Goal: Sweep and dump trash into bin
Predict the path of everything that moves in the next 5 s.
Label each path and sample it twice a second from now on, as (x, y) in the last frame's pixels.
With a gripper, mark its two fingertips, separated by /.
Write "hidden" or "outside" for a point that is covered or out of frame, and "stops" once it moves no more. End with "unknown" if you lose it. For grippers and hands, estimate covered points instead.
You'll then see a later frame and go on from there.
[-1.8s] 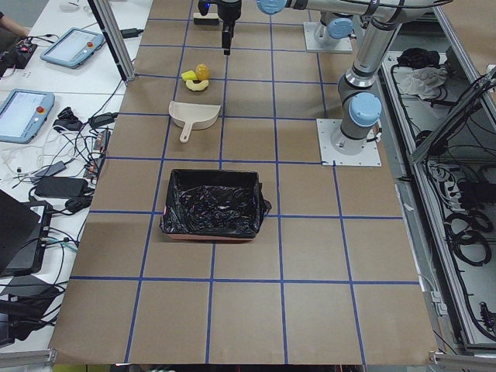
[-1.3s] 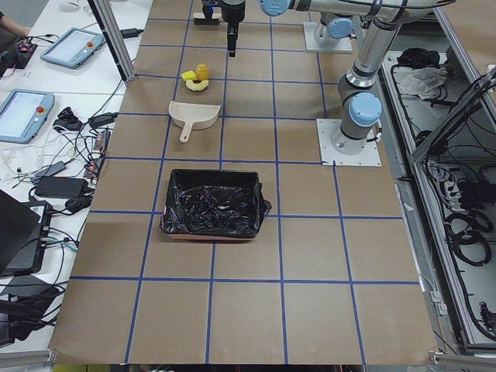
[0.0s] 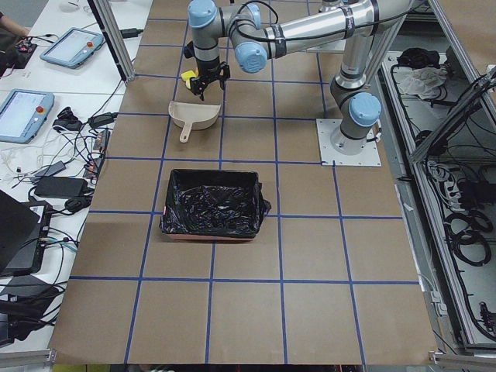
hand brush with black bristles: hidden hidden (213, 18) (213, 18) (213, 17) (212, 15) (208, 12) (205, 24) (205, 32) (205, 40) (206, 46)
robot's left gripper: (203, 100)/(222, 90) (193, 117)/(213, 111) (180, 117)/(201, 114) (175, 117)/(196, 116) (178, 124)/(199, 122) (179, 126)/(200, 124) (180, 128)/(200, 126) (181, 133)/(200, 131) (182, 133)/(201, 131) (187, 131)/(200, 130) (193, 130)/(195, 130)
robot's right gripper: (232, 5)/outside (231, 16)/(232, 6) (232, 19)/(233, 10) (234, 20)/(235, 11) (235, 18)/(235, 14) (233, 13)/(233, 10) (230, 13)/(230, 9) (229, 25)/(229, 21) (229, 34)/(229, 29) (230, 42)/(230, 38) (231, 52)/(231, 48)

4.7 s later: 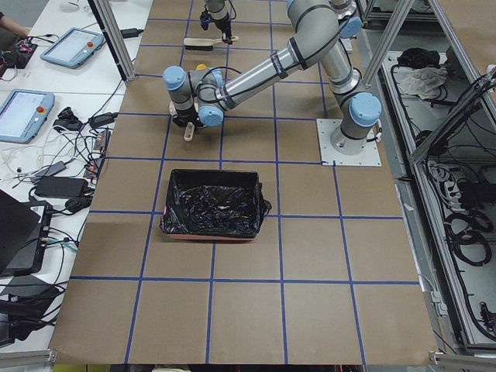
hand brush with black bristles: (205, 43) (206, 49) (207, 54) (207, 59) (206, 63) (205, 66) (205, 69) (205, 72) (205, 75) hidden hidden
round orange-yellow toy food: (202, 72) (202, 72) (202, 72) (202, 72) hidden hidden hidden hidden hidden hidden (201, 98)
robot's right gripper: (230, 47)/(231, 43) (232, 55)/(232, 50) (232, 57)/(232, 53) (232, 61)/(232, 57) (230, 67)/(231, 63) (230, 71)/(231, 67) (230, 74)/(231, 70) (229, 78)/(230, 74) (229, 81)/(231, 77) (229, 85)/(231, 82) (228, 90)/(229, 87)

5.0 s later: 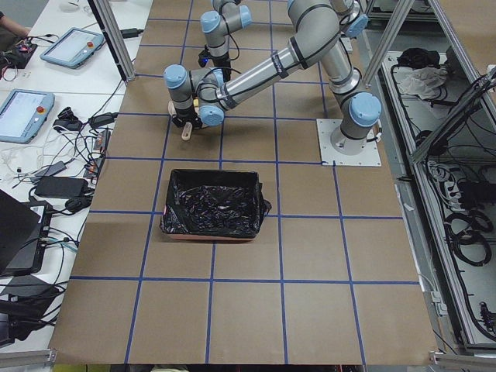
beige dustpan: (194, 116) (194, 116) (194, 116) (194, 116) (194, 116) (194, 116) (193, 116) (192, 115) (191, 114) (192, 121) (199, 143)
hand brush with black bristles: hidden hidden hidden hidden hidden hidden hidden hidden (211, 45) (213, 28) (214, 21)
round orange-yellow toy food: (201, 98) (200, 100) (200, 102) (200, 104) (200, 105) (200, 105) (200, 105) (200, 105) (200, 105) (204, 112) (213, 134)
robot's left gripper: (191, 131)/(193, 131) (191, 131)/(193, 131) (191, 131)/(193, 131) (191, 131)/(193, 131) (191, 131)/(193, 131) (191, 131)/(193, 131) (191, 131)/(193, 131) (191, 130)/(193, 130) (189, 129)/(191, 129) (190, 131)/(193, 131) (193, 151)/(196, 150)
robot's right gripper: (228, 90)/(229, 87) (229, 94)/(230, 91) (229, 97)/(230, 94) (230, 103)/(231, 100) (230, 105)/(231, 103) (231, 102)/(232, 99) (233, 92)/(234, 89) (233, 75)/(234, 72) (238, 46)/(238, 42) (236, 27)/(237, 24) (235, 16)/(235, 13)

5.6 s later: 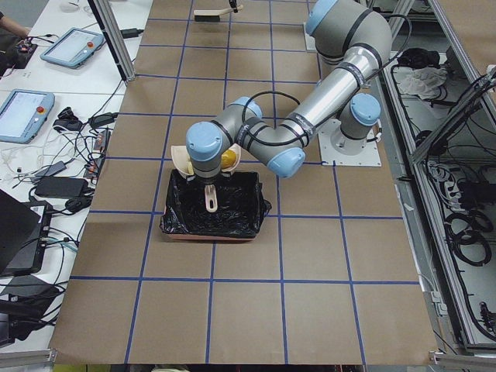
beige dustpan: (206, 168) (219, 184) (231, 201) (243, 217) (244, 220) (244, 221) (244, 221) (243, 221) (240, 219) (238, 217) (235, 212)
round orange-yellow toy food: (225, 159) (236, 175) (248, 190) (260, 206) (258, 207) (252, 202) (246, 196) (240, 191) stops
robot's left gripper: (208, 187)/(211, 187) (230, 219)/(233, 218) (241, 233)/(244, 233) (245, 240)/(248, 240) (245, 243)/(248, 243) (243, 245)/(246, 244) (243, 244)/(246, 244) (242, 243)/(245, 242) (237, 239)/(240, 239) (229, 238)/(232, 238) (228, 235)/(231, 235)
robot's right gripper: (236, 14)/(236, 11) (236, 15)/(236, 13) (236, 16)/(236, 13) (236, 16)/(236, 13) (236, 16)/(236, 12) (236, 17)/(236, 11) (231, 9)/(231, 2) outside outside outside outside

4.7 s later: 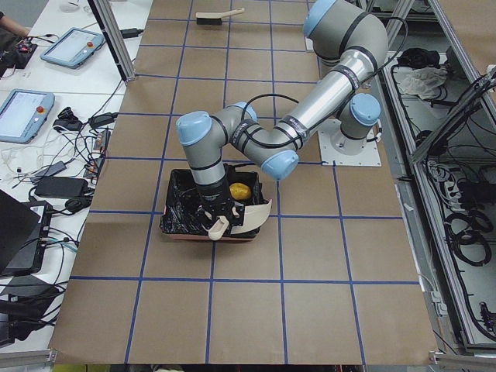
beige dustpan: (236, 216) (233, 209) (229, 199) (211, 159) (194, 122) (192, 119) stops
robot's left gripper: (228, 236)/(231, 236) (228, 234)/(231, 233) (219, 213)/(222, 213) (196, 163)/(199, 163) (182, 135)/(185, 136) (185, 132)/(187, 132) (182, 127)/(184, 127) (184, 131)/(186, 131) (185, 130)/(187, 130) (181, 128)/(191, 128) (173, 119)/(193, 120)

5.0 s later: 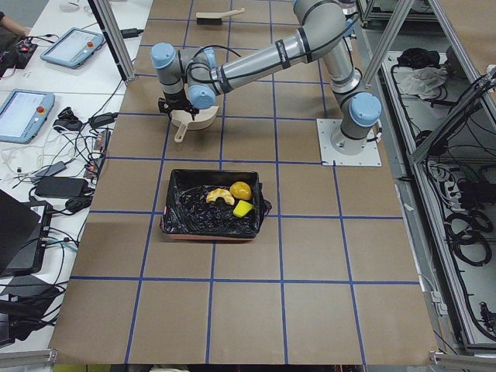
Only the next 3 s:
robot's left gripper: (173, 119)/(193, 119) (173, 98)/(195, 95) (183, 87)/(202, 76) (188, 79)/(200, 65) (195, 80)/(206, 66) (203, 65)/(213, 52) (208, 58)/(219, 45)

